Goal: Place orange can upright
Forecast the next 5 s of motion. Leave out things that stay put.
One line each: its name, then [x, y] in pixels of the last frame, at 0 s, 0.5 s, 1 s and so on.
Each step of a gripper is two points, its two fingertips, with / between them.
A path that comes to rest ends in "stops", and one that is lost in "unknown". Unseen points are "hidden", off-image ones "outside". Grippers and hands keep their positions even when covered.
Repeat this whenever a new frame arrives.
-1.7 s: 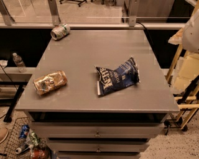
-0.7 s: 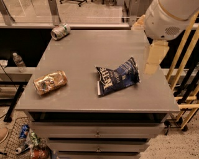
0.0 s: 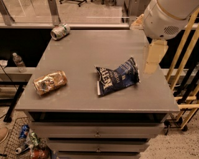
orange can: [50, 83] [50, 83] [50, 83] [50, 83] [50, 83] [50, 83] [50, 83] [50, 82] [48, 82] [46, 84] [43, 86]
robot gripper: [147, 76]/[130, 29] [125, 80]/[99, 36] [103, 82]/[70, 45] [82, 83]/[41, 54] [70, 87]/[29, 62] [67, 91]/[30, 69] [68, 90]/[34, 70] [67, 88]/[40, 70] [61, 84]/[51, 73] [59, 86]/[50, 75] [57, 88]/[46, 77]

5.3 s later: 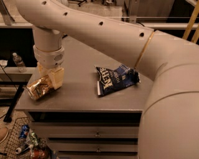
orange can: [43, 86] [39, 75] [37, 57] [38, 57] [40, 54] [42, 49] [43, 47] [45, 48] [48, 47] [48, 46] [52, 48]
robot gripper: [57, 88]/[46, 77] [53, 78]/[43, 66] [51, 61]/[41, 50] [52, 61]/[41, 50] [54, 58]/[42, 46] [56, 52]/[43, 41] [58, 50]/[44, 39] [58, 48]/[40, 41] [60, 42]/[41, 41] [59, 41]/[39, 41] [60, 40]/[44, 43]

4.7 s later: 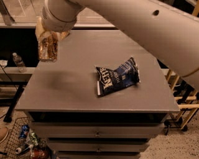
orange can: [48, 46] [55, 48] [58, 50] [58, 50] [58, 52] [61, 56] [61, 58] [61, 59] [61, 60] [60, 60] [59, 60]
robot gripper: [59, 40]/[39, 40] [61, 40]/[46, 45] [61, 40]/[50, 48] [60, 39]/[50, 49] [61, 41]/[51, 52] [61, 46]/[53, 57] [61, 48]/[53, 59] [61, 48]/[53, 60] [62, 49]/[54, 60] [61, 50]/[53, 60] [60, 50]/[52, 60]

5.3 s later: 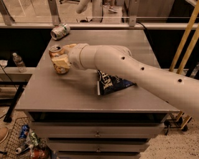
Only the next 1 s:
robot gripper: [60, 50]/[52, 60] [73, 40]/[50, 68] [81, 34]/[56, 68]

